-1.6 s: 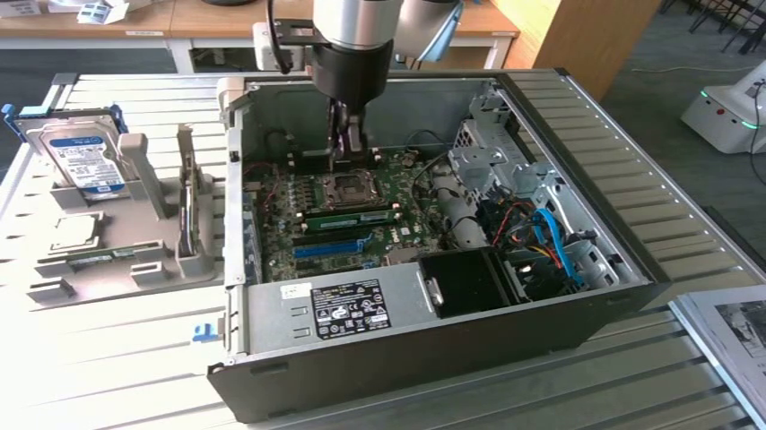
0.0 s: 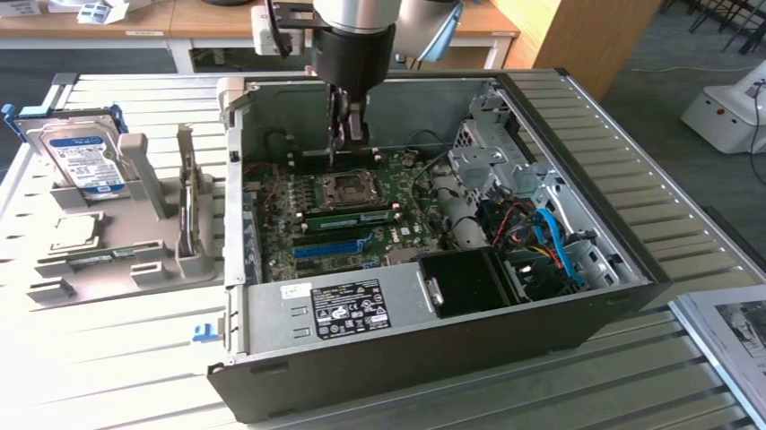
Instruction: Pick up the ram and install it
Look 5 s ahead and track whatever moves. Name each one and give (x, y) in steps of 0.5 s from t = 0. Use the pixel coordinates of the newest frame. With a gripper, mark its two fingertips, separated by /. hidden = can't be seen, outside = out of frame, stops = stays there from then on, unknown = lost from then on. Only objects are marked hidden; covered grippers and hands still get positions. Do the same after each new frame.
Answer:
black robot gripper: (342, 161)/(342, 158) (342, 158)/(342, 155) (342, 155)/(342, 152) (342, 154)/(342, 150) (343, 154)/(343, 150) (345, 153)/(345, 150) (350, 153)/(350, 149) (355, 153)/(355, 149) (361, 153)/(361, 149) (367, 153)/(367, 149) (372, 153)/(372, 149)

